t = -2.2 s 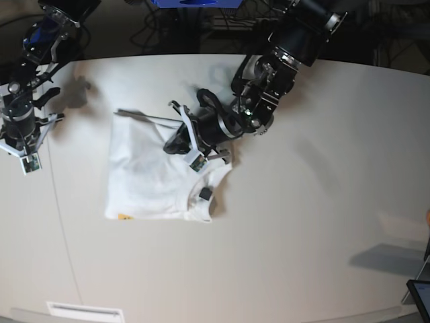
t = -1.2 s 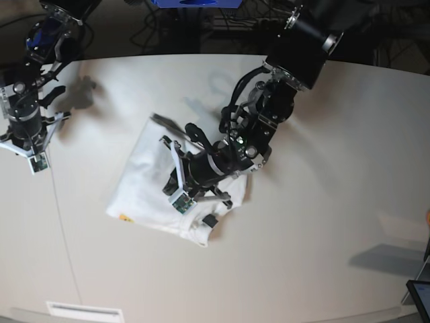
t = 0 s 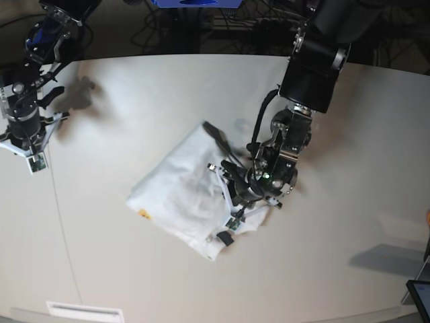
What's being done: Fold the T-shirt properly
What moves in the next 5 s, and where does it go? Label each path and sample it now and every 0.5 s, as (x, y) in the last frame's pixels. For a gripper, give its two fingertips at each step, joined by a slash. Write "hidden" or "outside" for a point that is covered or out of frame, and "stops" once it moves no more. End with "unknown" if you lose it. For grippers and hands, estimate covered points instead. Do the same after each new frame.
white folded T-shirt: (200, 194) (202, 218) (180, 222) (145, 203) (127, 189) (116, 176) (116, 176) (115, 164) (115, 157) stops
robot's left gripper: (228, 184)/(228, 184) (227, 214)/(227, 214) (199, 221)/(199, 221) (176, 211)/(176, 211) (137, 185)/(137, 185) (159, 260)/(159, 260) (244, 190)/(244, 190) (275, 175)/(275, 175) (248, 175)/(248, 175) (125, 144)/(125, 144) (138, 137)/(138, 137)
robot's right gripper: (31, 158)/(30, 158) (31, 157)/(30, 157) (31, 161)/(30, 161) (30, 167)/(29, 167) (30, 168)/(30, 168) (58, 172)/(58, 172) (66, 170)/(65, 170) (89, 137)/(88, 137) (81, 126)/(81, 126) (83, 140)/(83, 140) (93, 133)/(93, 133)

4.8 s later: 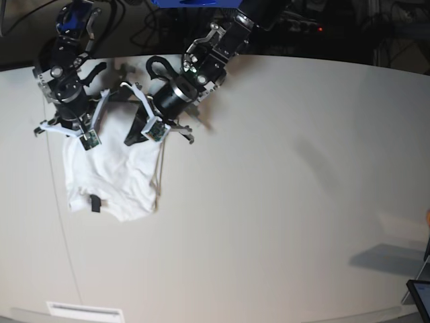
robot's left gripper: (127, 137)/(127, 137) (153, 134)/(153, 134) (163, 129)/(163, 129) (135, 188)/(135, 188) (146, 170)/(146, 170) (156, 177)/(156, 177) (154, 192)/(154, 192) (175, 147)/(174, 147) (220, 96)/(220, 96) (255, 39)/(255, 39) (250, 14)/(250, 14)
robot's right gripper: (85, 139)/(85, 139) (79, 128)/(79, 128) (74, 130)/(73, 130) (68, 167)/(67, 167) (96, 167)/(96, 167) (84, 170)/(83, 170) (67, 181)/(67, 181) (54, 162)/(54, 162) (11, 102)/(11, 102) (27, 42)/(27, 42) outside

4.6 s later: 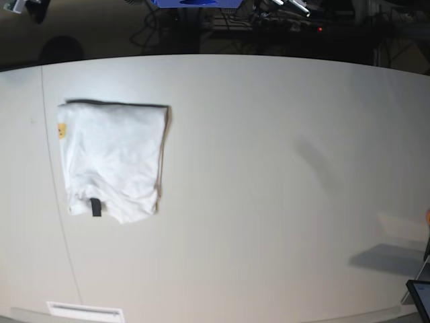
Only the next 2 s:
robot's left gripper: (256, 26)/(255, 26) (245, 13)/(245, 13) (254, 17)/(254, 17) (254, 29)/(254, 29) (254, 29)/(254, 29)
robot's right gripper: (36, 26)/(36, 26) outside (129, 10)/(129, 10) (124, 27)/(123, 27) (126, 25)/(126, 25)

